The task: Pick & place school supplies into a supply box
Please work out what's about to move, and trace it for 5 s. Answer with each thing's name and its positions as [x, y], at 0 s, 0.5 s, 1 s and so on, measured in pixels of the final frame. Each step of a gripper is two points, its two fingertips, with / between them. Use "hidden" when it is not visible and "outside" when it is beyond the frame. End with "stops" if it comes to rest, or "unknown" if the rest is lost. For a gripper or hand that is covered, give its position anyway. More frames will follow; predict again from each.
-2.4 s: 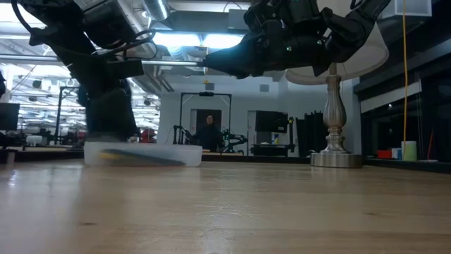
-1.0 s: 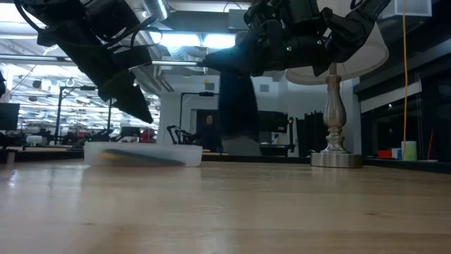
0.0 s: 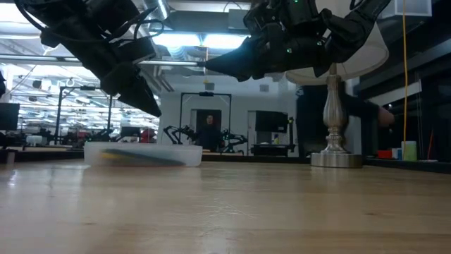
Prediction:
robot's left gripper: [160, 115]/[160, 115] [163, 112]/[163, 112] [163, 112]/[163, 112] [162, 112]/[163, 112] [162, 112]/[163, 112] [162, 108]/[162, 108] [155, 109]/[156, 110] [153, 109]/[154, 111] [142, 118]/[143, 119] [134, 122]/[135, 122] [119, 125]/[121, 125]
robot's right gripper: [206, 65]/[206, 66] [207, 69]/[207, 70] [207, 70]/[207, 70] [207, 70]/[207, 70] [207, 70]/[207, 70] [212, 81]/[212, 81] [212, 83]/[212, 83] [191, 102]/[192, 102] stops

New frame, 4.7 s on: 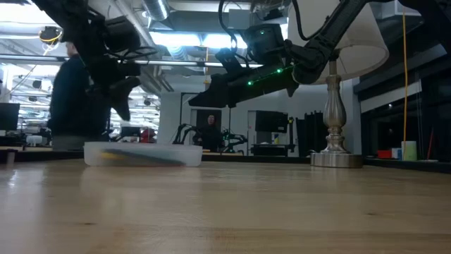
robot's left gripper: [127, 120]/[129, 120] [120, 127]/[122, 127] [123, 135]/[124, 136] [117, 134]/[121, 136] [117, 135]/[120, 137] [122, 139]/[125, 141] [119, 148]/[121, 149] [119, 148]/[120, 149] [118, 148]/[119, 149] [119, 152]/[120, 153] [119, 151]/[119, 151]

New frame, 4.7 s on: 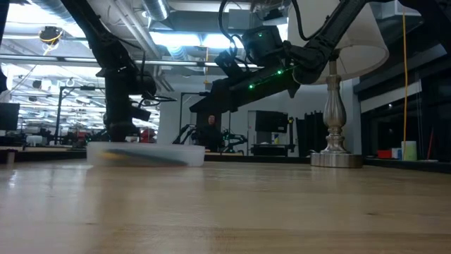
clear supply box with pink lid: [146, 155] [144, 152] [142, 150] [141, 147] [147, 143] [152, 139] [156, 136] [156, 137] [156, 137] [156, 138] [152, 141]
robot's left gripper: [119, 152]/[119, 152] [119, 150]/[119, 150] [132, 143]/[132, 143] [141, 123]/[141, 124] [147, 103]/[147, 103] [148, 102]/[148, 102] [154, 97]/[154, 97] [157, 94]/[157, 94] [158, 96]/[158, 96] [160, 97]/[160, 98] [161, 84]/[160, 88]
robot's right gripper: [191, 109]/[192, 109] [191, 109]/[192, 109] [193, 109]/[194, 109] [198, 113]/[198, 113] [204, 125]/[204, 125] [218, 125]/[218, 125] [215, 123]/[215, 123] [210, 120]/[210, 120] stops

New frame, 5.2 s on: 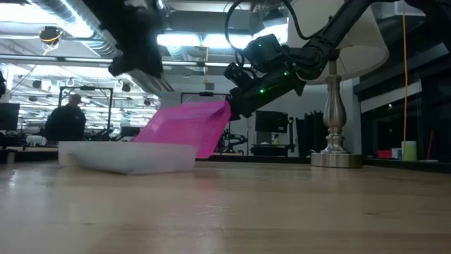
clear supply box with pink lid: [149, 143] [127, 143] [117, 151] [109, 158] stops
robot's left gripper: [161, 73]/[160, 77] [153, 58]/[152, 62] [151, 56]/[150, 60] [150, 61]/[150, 64] [161, 89]/[159, 92] [173, 115]/[169, 117] [190, 131]/[188, 133] [187, 135]/[183, 137] [185, 136]/[180, 139] [184, 137]/[181, 139] [183, 145]/[179, 147]
robot's right gripper: [207, 121]/[207, 121] [199, 115]/[199, 115] [185, 93]/[185, 93] [185, 93]/[185, 93] [199, 110]/[199, 110] [223, 117]/[223, 117] stops

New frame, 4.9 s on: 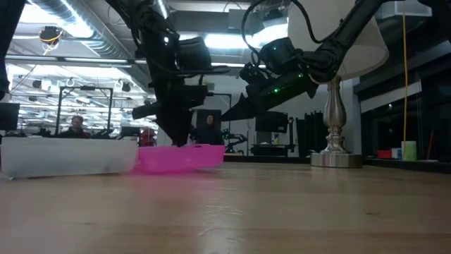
clear supply box with pink lid: [108, 158] [100, 158] [123, 159] [141, 156] [157, 150] [173, 145] [186, 140] [195, 137] [196, 135] stops
robot's left gripper: [184, 143]/[180, 144] [180, 153]/[176, 155] [177, 154]/[176, 154] [181, 142]/[181, 142] [187, 118]/[187, 118] [188, 108]/[188, 108] [190, 97]/[190, 97] [191, 89]/[191, 89] [192, 87]/[192, 87] [194, 82]/[194, 83] [196, 80]/[196, 80]
robot's right gripper: [221, 118]/[221, 118] [221, 118]/[221, 118] [221, 118]/[221, 118] [221, 118]/[221, 118] [223, 118]/[223, 118] [236, 122]/[236, 122] [234, 120]/[234, 121] [235, 116]/[235, 117] [231, 116]/[231, 116] [228, 110]/[228, 111] [228, 111]/[228, 112]

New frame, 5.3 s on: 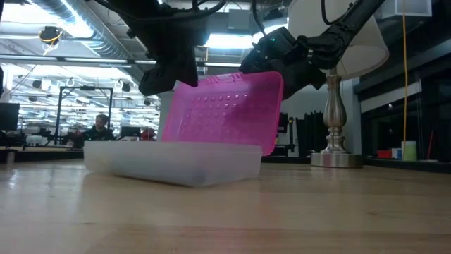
clear supply box with pink lid: [195, 135] [197, 134] [198, 130] [202, 132] [197, 123] [186, 140] [180, 150] stops
robot's left gripper: [196, 81]/[196, 81] [199, 82]/[199, 82] [200, 71]/[199, 74] [200, 67]/[197, 75] [186, 34]/[184, 39] [166, 21]/[165, 22] [147, 17]/[143, 15] [117, 23]/[110, 19] [113, 38]/[106, 35] [124, 46]/[121, 44] [127, 55]/[126, 53]
robot's right gripper: [227, 116]/[227, 116] [225, 113]/[225, 114] [224, 112]/[224, 112] [224, 112]/[224, 113] [213, 92]/[213, 93] [186, 89]/[185, 89] [211, 74]/[211, 74] [223, 90]/[223, 90] [255, 68]/[255, 68] [312, 57]/[312, 57] [333, 61]/[333, 61]

